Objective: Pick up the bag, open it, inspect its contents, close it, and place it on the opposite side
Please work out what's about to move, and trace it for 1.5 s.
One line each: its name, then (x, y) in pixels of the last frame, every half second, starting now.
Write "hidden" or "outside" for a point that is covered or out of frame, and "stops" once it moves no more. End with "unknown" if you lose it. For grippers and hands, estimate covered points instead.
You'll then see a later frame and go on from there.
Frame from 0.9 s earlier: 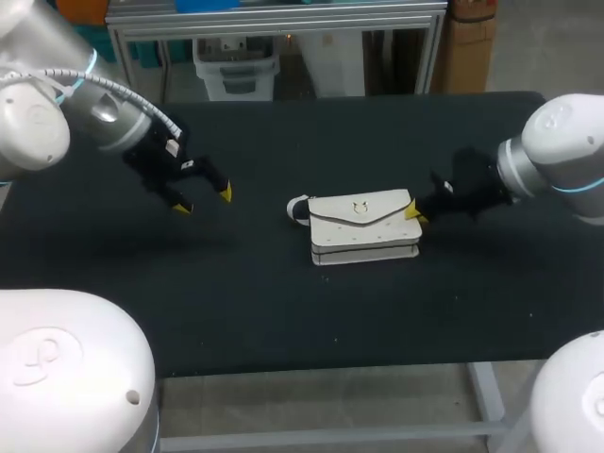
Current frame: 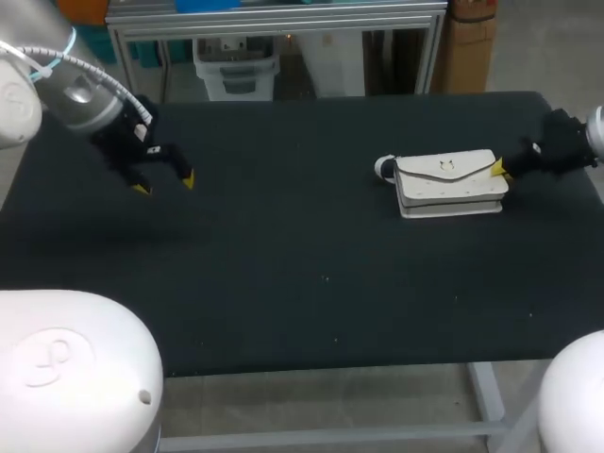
white handbag: (447, 183) (475, 169) (494, 152) (503, 143)
robot's right gripper: (498, 173) (525, 159) (543, 142) (554, 134)

